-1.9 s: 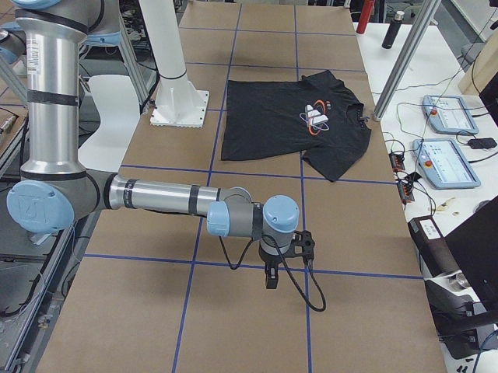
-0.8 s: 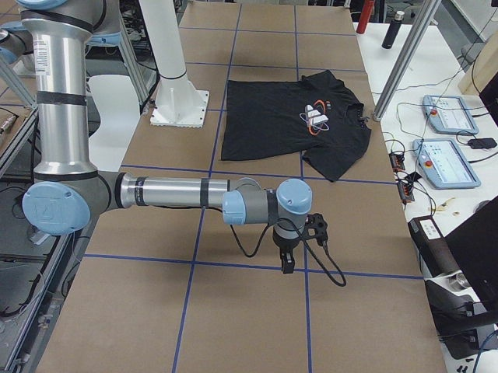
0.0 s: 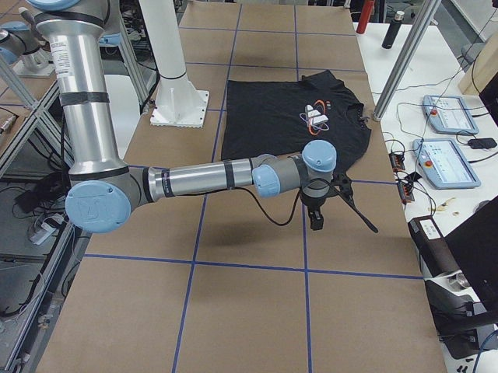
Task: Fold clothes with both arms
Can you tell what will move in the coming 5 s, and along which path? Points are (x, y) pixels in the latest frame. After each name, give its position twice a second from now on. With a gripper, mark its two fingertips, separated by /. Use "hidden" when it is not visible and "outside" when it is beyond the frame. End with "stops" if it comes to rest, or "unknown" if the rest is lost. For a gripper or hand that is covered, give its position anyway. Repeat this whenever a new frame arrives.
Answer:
robot's left gripper: outside outside/(301, 2) stops
robot's right gripper: (307, 203)/(313, 226) (311, 179)/(317, 200) (324, 168)/(327, 188) (329, 165)/(331, 181) (332, 168)/(334, 183) (332, 172)/(333, 184) (331, 176)/(332, 183) (332, 177)/(332, 182) (333, 178)/(333, 178) (336, 163)/(336, 163) (337, 135)/(337, 135)

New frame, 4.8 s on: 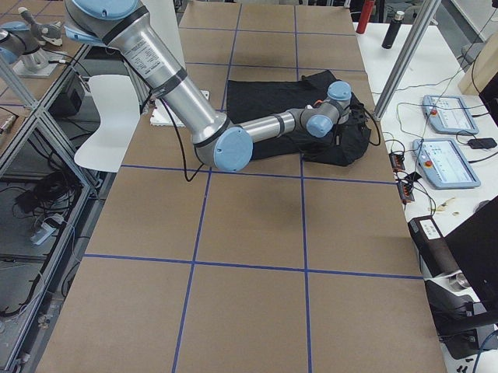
robot's left gripper: outside/(301, 4) outside/(301, 4) outside/(301, 4) outside/(301, 4) outside/(302, 5) (313, 12)/(307, 16) (318, 32)/(316, 37) (324, 47)/(323, 53) (326, 58)/(327, 66) (329, 59)/(331, 67) (327, 65)/(328, 72)
robot's right gripper: (337, 145)/(337, 146) (337, 127)/(337, 127) (335, 120)/(335, 120) (332, 119)/(332, 123) (335, 109)/(334, 122) (338, 109)/(338, 123) (326, 133)/(330, 150) (315, 159)/(321, 178) (314, 162)/(320, 181) stops

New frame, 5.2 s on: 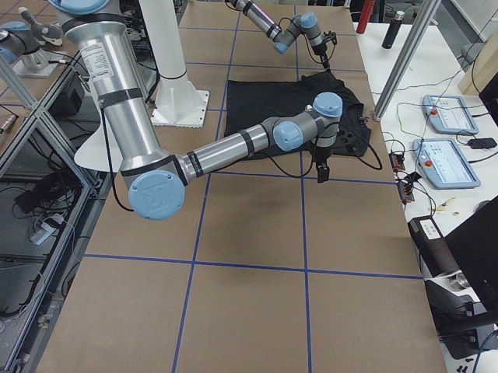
robot's left gripper: (328, 66)/(328, 72) (329, 65)/(329, 70) (327, 67)/(328, 72) (327, 69)/(327, 72) (327, 69)/(327, 72) (327, 69)/(327, 72) (327, 69)/(327, 72) (327, 70)/(327, 71) (328, 70)/(328, 70) (331, 70)/(331, 70) (331, 82)/(331, 82)

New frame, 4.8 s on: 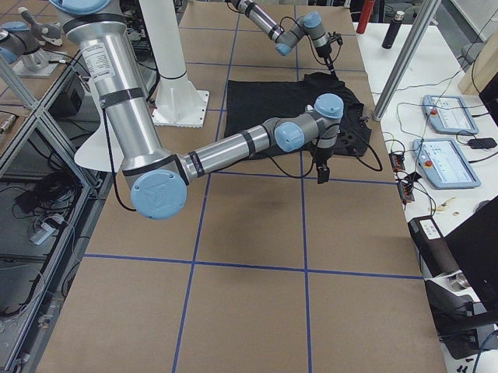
robot's left gripper: (333, 74)/(333, 74) (326, 91)/(326, 91) (326, 95)/(326, 95) (329, 97)/(329, 97) (330, 98)/(330, 98) (327, 98)/(331, 100) (314, 90)/(319, 95) (292, 70)/(294, 74) (264, 63)/(264, 67) (243, 67)/(243, 72) (231, 70)/(230, 78)
robot's right gripper: (315, 163)/(320, 182) (315, 163)/(320, 182) (315, 164)/(320, 183) (315, 163)/(320, 183) (315, 164)/(320, 183) (315, 163)/(319, 182) (310, 155)/(312, 175) (284, 146)/(283, 166) (259, 140)/(256, 158) (240, 141)/(236, 158) (232, 142)/(229, 158)

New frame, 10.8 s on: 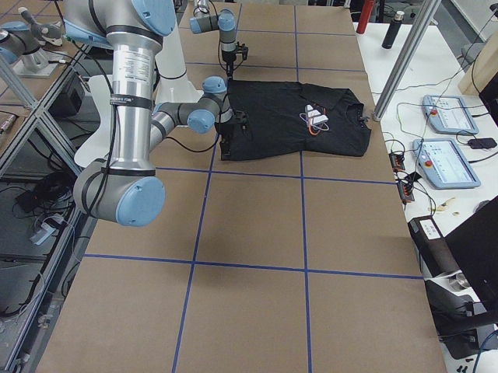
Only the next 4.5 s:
robot's left gripper: (231, 81)/(231, 81) (231, 80)/(231, 81) (231, 80)/(231, 81) (231, 80)/(231, 81) (231, 80)/(231, 80) (230, 80)/(230, 80) (231, 80)/(231, 80) (231, 80)/(231, 80) (231, 79)/(230, 80) (228, 71)/(228, 71)
robot's right gripper: (232, 141)/(229, 156) (235, 141)/(233, 155) (231, 148)/(229, 159) (228, 152)/(226, 163) (226, 154)/(225, 162) (225, 155)/(224, 162) (225, 156)/(224, 161) (224, 158)/(224, 160) (224, 156)/(224, 156) (225, 144)/(225, 144)

